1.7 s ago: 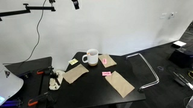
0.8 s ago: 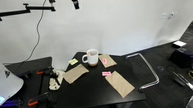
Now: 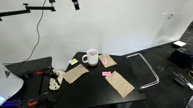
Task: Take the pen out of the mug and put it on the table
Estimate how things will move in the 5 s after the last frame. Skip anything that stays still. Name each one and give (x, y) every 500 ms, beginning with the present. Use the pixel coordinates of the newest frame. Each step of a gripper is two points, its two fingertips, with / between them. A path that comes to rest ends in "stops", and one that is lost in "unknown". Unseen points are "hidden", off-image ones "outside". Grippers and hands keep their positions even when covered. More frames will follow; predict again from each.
gripper: (78, 9)/(77, 6) (80, 19)/(77, 16) (81, 26)/(76, 22) (83, 31)/(77, 27) (86, 37)/(80, 32) (86, 43)/(80, 38) (86, 43)/(80, 38) (87, 46)/(82, 41) (90, 49)/(86, 45) (92, 50)/(89, 47) (92, 51)/(90, 48)

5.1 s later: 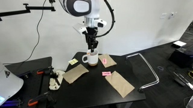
orange-capped pen: (93, 59) (93, 59) (93, 59) (92, 58) (92, 58) (92, 58) (92, 54) (92, 47) (93, 41) (94, 35) (105, 42)
gripper: (93, 52)/(90, 49) (93, 53)/(91, 51) (93, 55)/(91, 52) (92, 56)/(90, 54) (92, 56)/(90, 54) (92, 56)/(91, 55) (92, 53)/(91, 53) (90, 46)/(90, 45) (89, 36)/(88, 36) (93, 33)/(93, 32) (104, 40)/(103, 39)

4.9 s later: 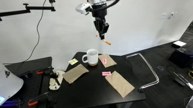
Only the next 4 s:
orange-capped pen: (103, 40) (111, 50) (117, 57) (116, 61) (114, 63) (112, 67) (112, 69) stops
gripper: (103, 39)/(102, 38) (111, 49)/(110, 49) (116, 56)/(116, 55) (115, 60)/(115, 59) (113, 64)/(113, 63) (112, 66)/(112, 65) (113, 66)/(111, 61) (114, 56)/(110, 49) (109, 46)/(105, 39)

